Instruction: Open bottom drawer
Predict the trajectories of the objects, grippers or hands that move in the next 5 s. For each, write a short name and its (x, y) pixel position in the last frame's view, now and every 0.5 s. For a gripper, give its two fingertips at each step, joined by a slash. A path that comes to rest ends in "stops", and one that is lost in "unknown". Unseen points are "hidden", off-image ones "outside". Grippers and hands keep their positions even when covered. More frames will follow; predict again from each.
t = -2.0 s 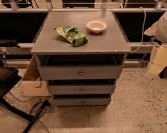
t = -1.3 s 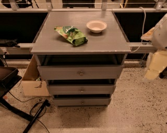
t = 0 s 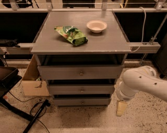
robot gripper: (119, 116)/(115, 86) (117, 118)/(114, 89) (111, 119)/(108, 93) (103, 119)/(102, 95) (98, 117)/(98, 96) (98, 118)/(98, 97) (98, 120)/(97, 99) (98, 120)/(97, 100) (98, 118)/(96, 99) (98, 116)/(95, 97) (97, 114)/(95, 97)

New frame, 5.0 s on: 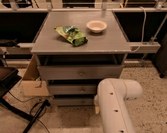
gray wooden drawer with knob: (82, 101) (82, 101) (82, 101) (82, 102) (82, 104) (82, 104) stops
robot gripper: (97, 114)/(95, 97) (97, 112)/(95, 99) (97, 110)/(96, 101) (98, 108)/(97, 103) (98, 109)/(98, 105) (99, 111)/(98, 106) (99, 111)/(99, 107) (99, 111)/(99, 108) (99, 112)/(99, 108) (100, 118)/(99, 104) (100, 120)/(99, 103)

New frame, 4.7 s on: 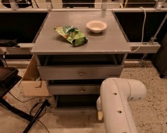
robot gripper: (100, 120)/(99, 103) (100, 120)/(99, 103) (101, 118)/(100, 108) (102, 117)/(101, 113) (102, 117)/(101, 114) (102, 117)/(101, 114) (102, 117)/(101, 114) (102, 119)/(101, 113) (103, 123)/(101, 110) (103, 127)/(101, 107) (102, 129)/(102, 106)

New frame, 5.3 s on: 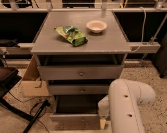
robot gripper: (102, 129)/(102, 107) (102, 129)/(101, 107) (102, 128)/(101, 106) (102, 126)/(101, 105) (102, 124)/(101, 106) (102, 122)/(101, 112) (102, 121)/(102, 117) (102, 121)/(101, 117) (102, 120)/(101, 117) stops

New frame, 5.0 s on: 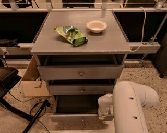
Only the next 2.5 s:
robot gripper: (101, 119)/(101, 116) (100, 119)/(100, 116) (100, 118)/(100, 115) (97, 119)/(97, 116) (95, 119)/(94, 117) (93, 120)/(92, 118)

